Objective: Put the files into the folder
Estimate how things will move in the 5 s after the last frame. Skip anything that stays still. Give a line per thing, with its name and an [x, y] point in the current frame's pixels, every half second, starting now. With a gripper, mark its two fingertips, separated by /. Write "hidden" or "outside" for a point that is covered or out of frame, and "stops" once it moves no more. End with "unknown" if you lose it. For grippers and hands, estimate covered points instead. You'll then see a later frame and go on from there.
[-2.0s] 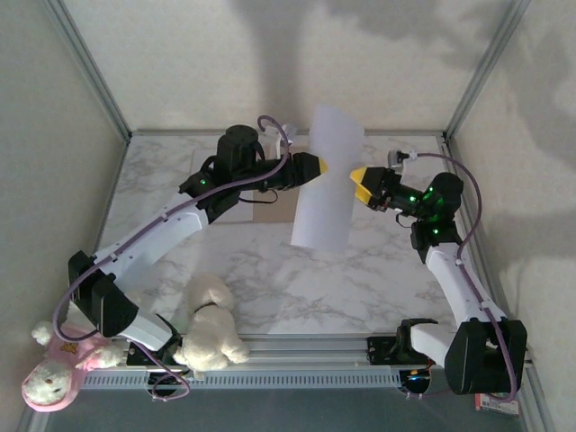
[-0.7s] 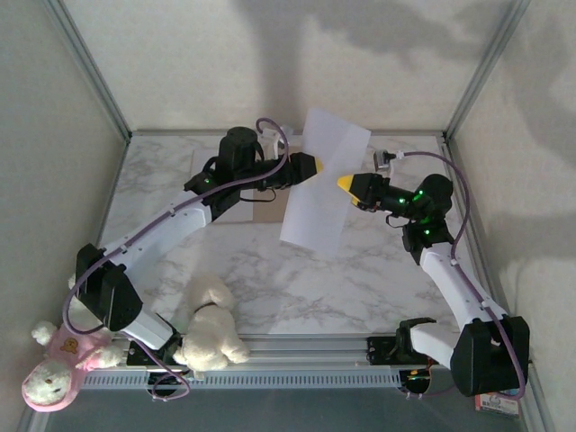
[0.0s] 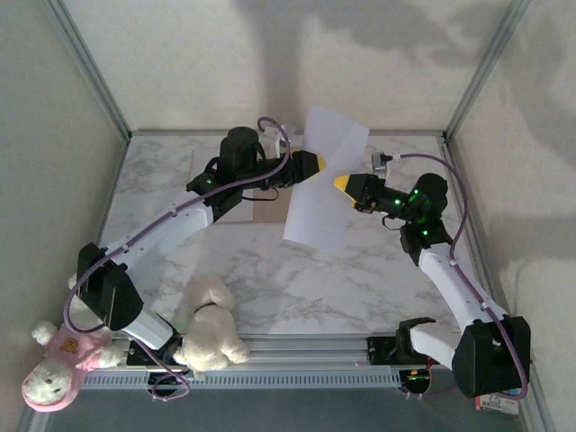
white paper sheet: [326, 179] [324, 181] [324, 181] [325, 183] [333, 187] [350, 192] [363, 195] [361, 193] [360, 190] [354, 195] [340, 212]
brown folder with metal clip: [263, 184] [263, 184] [263, 184] [263, 184] [263, 184] [263, 184] [263, 184] [271, 202] [279, 220] [284, 231] [284, 231]
robot's left gripper: [318, 169]/[325, 165] [314, 171]/[323, 167] [313, 171]/[322, 168] [312, 173]/[323, 168] [281, 171]/[306, 161] [270, 190]/[291, 184] [273, 201]/[289, 198] [282, 215]/[296, 211] [291, 251]/[306, 251] [284, 230]/[303, 227] [223, 220]/[241, 212]
robot's right gripper: [335, 182]/[335, 188] [333, 184]/[332, 189] [332, 185]/[332, 188] [330, 191]/[330, 191] [338, 192]/[338, 192] [356, 202]/[357, 202] [364, 193]/[364, 193] [376, 182]/[376, 182] [367, 185]/[368, 186] [355, 188]/[355, 188] [332, 197]/[333, 197]

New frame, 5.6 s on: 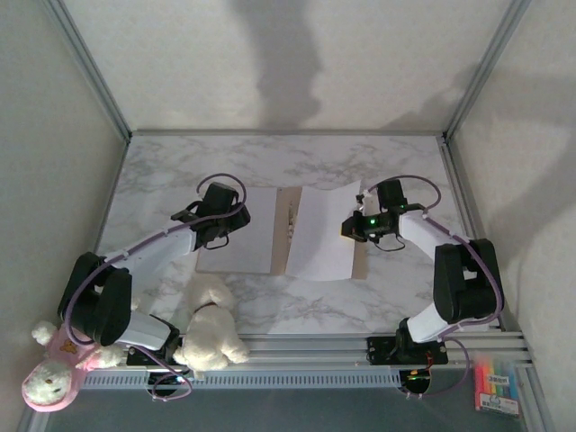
robot's left gripper: [224, 222]/[242, 214] [224, 222]/[242, 214] [227, 224]/[243, 217] [230, 226]/[247, 220] [231, 226]/[248, 220] [231, 226]/[248, 220] [231, 226]/[248, 220] [231, 226]/[248, 220] [232, 226]/[248, 220] [232, 226]/[248, 220] [233, 215]/[252, 209]
robot's right gripper: [340, 233]/[341, 234] [343, 232]/[343, 232] [340, 233]/[340, 233] [341, 225]/[341, 225] [340, 226]/[340, 226] [339, 226]/[339, 226] [337, 226]/[341, 226] [336, 224]/[345, 225] [336, 225]/[349, 225] [340, 223]/[358, 224] [351, 207]/[372, 210]

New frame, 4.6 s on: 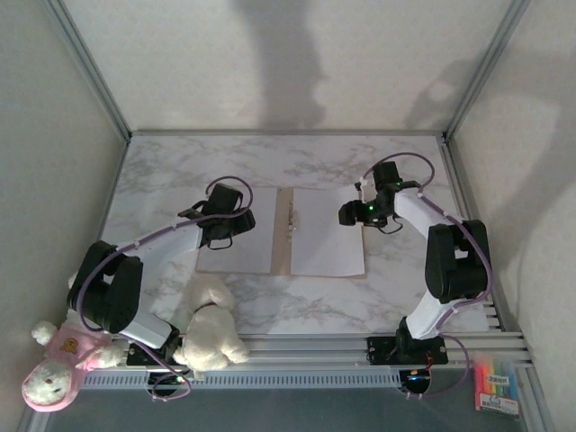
robot's left gripper: [232, 226]/[248, 220] [238, 206]/[258, 200] [269, 189]/[291, 186] [287, 193]/[308, 192] [300, 198]/[319, 199] [296, 199]/[315, 200] [295, 200]/[314, 203] [297, 203]/[314, 206] [286, 225]/[303, 228] [241, 223]/[260, 219] [226, 249]/[241, 244]
robot's right gripper: [342, 221]/[361, 223] [351, 204]/[371, 207] [345, 217]/[361, 224] [342, 223]/[358, 231] [341, 223]/[357, 231] [341, 223]/[357, 231] [341, 223]/[357, 231] [340, 224]/[355, 232] [340, 224]/[355, 232] [339, 222]/[353, 231] [339, 215]/[353, 225]

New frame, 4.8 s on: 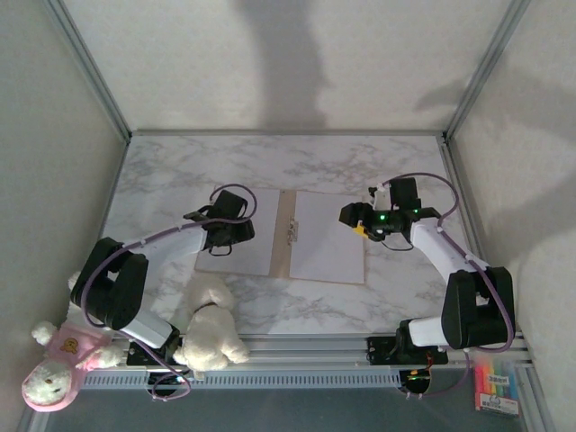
white paper sheet: [328, 237] [331, 235] [350, 224] [358, 219] stops
brown folder with metal clip: [284, 234] [287, 233] [306, 226] [313, 223] stops
robot's left gripper: [230, 235]/[247, 230] [233, 250]/[246, 245] [267, 248]/[280, 242] [276, 246]/[289, 241] [256, 245]/[271, 240] [253, 247]/[267, 244] stops
robot's right gripper: [339, 219]/[353, 229] [339, 215]/[354, 224] [339, 216]/[354, 225] [330, 209]/[349, 217] [321, 205]/[342, 212] [315, 210]/[334, 213] [319, 216]/[330, 218] [319, 216]/[327, 217] stops

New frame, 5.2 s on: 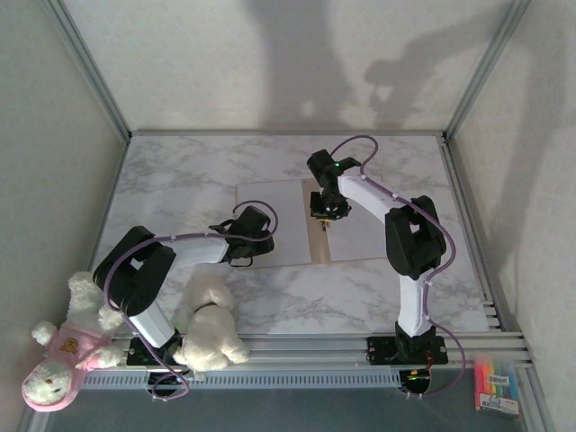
robot's right gripper: [323, 218]/[325, 219] [325, 220]/[326, 220] [327, 222]/[327, 222] [327, 223]/[328, 223] [328, 225]/[328, 225] [329, 227]/[329, 227] [330, 228]/[330, 228] [329, 230]/[329, 230] [328, 230]/[328, 229] [328, 228]/[328, 228] [324, 225]/[325, 225]

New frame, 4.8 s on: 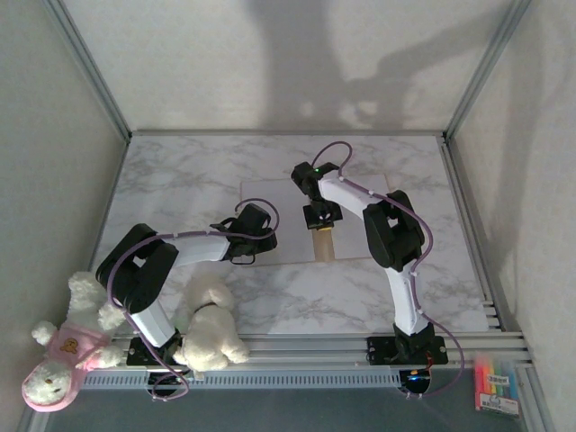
robot's left gripper: [259, 244]/[271, 241] [259, 244]/[271, 241] [259, 244]/[271, 241] [260, 239]/[276, 235] [243, 223]/[269, 214] [221, 258]/[245, 246] [222, 261]/[240, 249] [234, 258]/[244, 251] [238, 261]/[246, 256] [239, 257]/[246, 253] [244, 253]/[248, 250]
robot's right gripper: [325, 228]/[325, 228] [326, 224]/[326, 224] [324, 214]/[325, 214] [330, 194]/[341, 193] [338, 220]/[352, 222] [336, 222]/[355, 225] [334, 225]/[353, 227] stops

